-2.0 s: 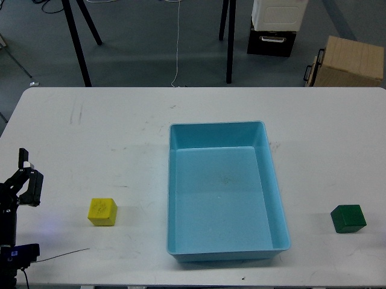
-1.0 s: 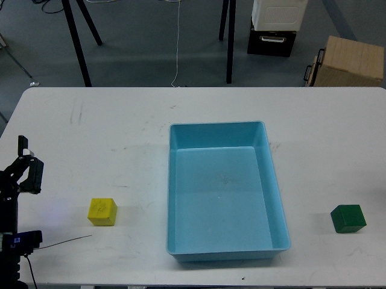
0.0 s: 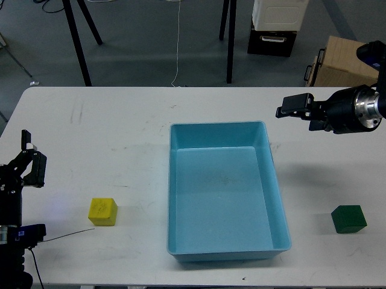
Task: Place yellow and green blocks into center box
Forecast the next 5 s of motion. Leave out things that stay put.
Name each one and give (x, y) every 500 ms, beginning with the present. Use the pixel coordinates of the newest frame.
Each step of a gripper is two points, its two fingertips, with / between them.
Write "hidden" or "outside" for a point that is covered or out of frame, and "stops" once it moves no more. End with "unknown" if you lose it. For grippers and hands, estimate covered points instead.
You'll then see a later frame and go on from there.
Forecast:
green cube: (349, 219) (349, 219) (349, 219) (349, 219) (342, 203) (279, 163) (226, 181) (220, 197) (215, 205) stops
left gripper: (25, 131)/(0, 135) (35, 132)/(0, 137) (36, 133)/(0, 138) (44, 138)/(0, 143) (44, 138)/(0, 143) (47, 139)/(0, 144) (49, 140)/(0, 145) (49, 140)/(0, 145) (49, 140)/(0, 145) (50, 138)/(0, 143) (53, 134)/(2, 138)
right gripper: (292, 116)/(277, 113) (328, 195)/(323, 194) (337, 203)/(333, 203) (334, 215)/(328, 216) (332, 203)/(330, 201) (270, 164)/(266, 163) (219, 183)/(211, 187) (213, 200)/(205, 204) (209, 198)/(200, 203) (207, 156)/(193, 157) (229, 70)/(228, 56)

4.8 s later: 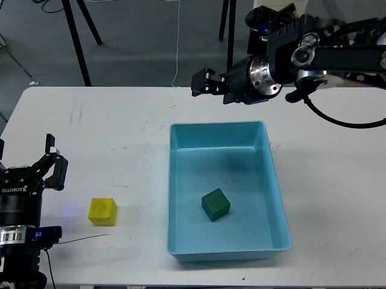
left gripper: (50, 135)/(0, 140) (57, 133)/(7, 135) (57, 134)/(7, 137) (55, 135)/(4, 139) (37, 129)/(2, 134) (18, 122)/(0, 128) outside (58, 91)/(60, 50) (116, 133)/(138, 108) (123, 154)/(143, 152) (93, 192)/(103, 196)
right gripper: (210, 90)/(193, 89) (260, 36)/(288, 0) (351, 67)/(369, 42) (362, 131)/(385, 117) (360, 173)/(385, 164) (368, 174)/(385, 165) (376, 169)/(385, 160) (382, 168)/(385, 160) (384, 171)/(385, 163) (384, 172)/(385, 163) (381, 172)/(385, 164)

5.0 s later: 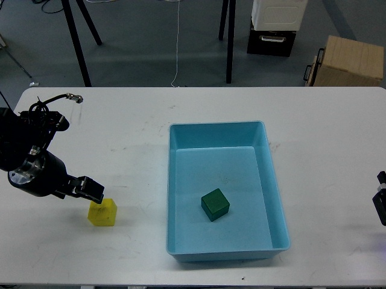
yellow cube: (103, 212) (103, 212) (103, 212) (101, 212) (102, 202) (155, 146) (186, 157) (218, 167) (219, 178) (214, 190) (211, 192)
left gripper: (92, 193)/(102, 197) (97, 198)/(107, 202) (102, 200)/(112, 205) (104, 206)/(113, 211) (106, 199)/(114, 204) (157, 148)/(167, 152) (190, 159)/(199, 164) (222, 171)/(231, 176) (223, 182)/(232, 189) (218, 194)/(227, 200) (216, 196)/(226, 201)
right gripper: (381, 172)/(385, 164) (382, 174)/(385, 165) (381, 174)/(385, 166) (381, 176)/(385, 167) (380, 177)/(385, 169) (378, 181)/(385, 173) (378, 184)/(385, 175) (379, 186)/(385, 178) (379, 188)/(385, 179) (380, 190)/(385, 181) (380, 191)/(385, 182)

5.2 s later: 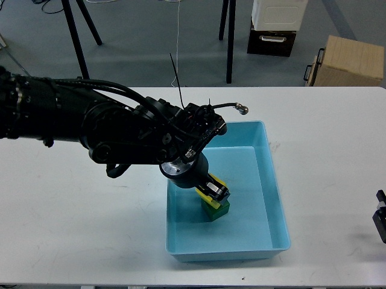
yellow cube: (211, 191) (210, 194) (211, 196) stops
left gripper: (216, 194)/(226, 200) (215, 197)/(225, 203) (216, 199)/(226, 205) (216, 199)/(226, 204) (216, 199)/(226, 204) (213, 197)/(229, 205) (227, 176)/(247, 183) (264, 134)/(288, 137) outside outside outside

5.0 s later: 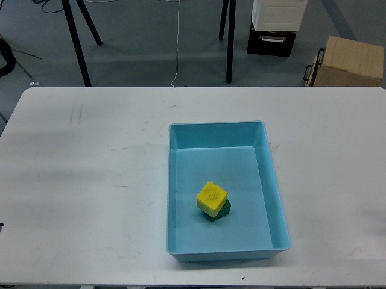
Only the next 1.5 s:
left gripper: outside outside (8, 140)/(0, 134) (26, 174)/(0, 166)

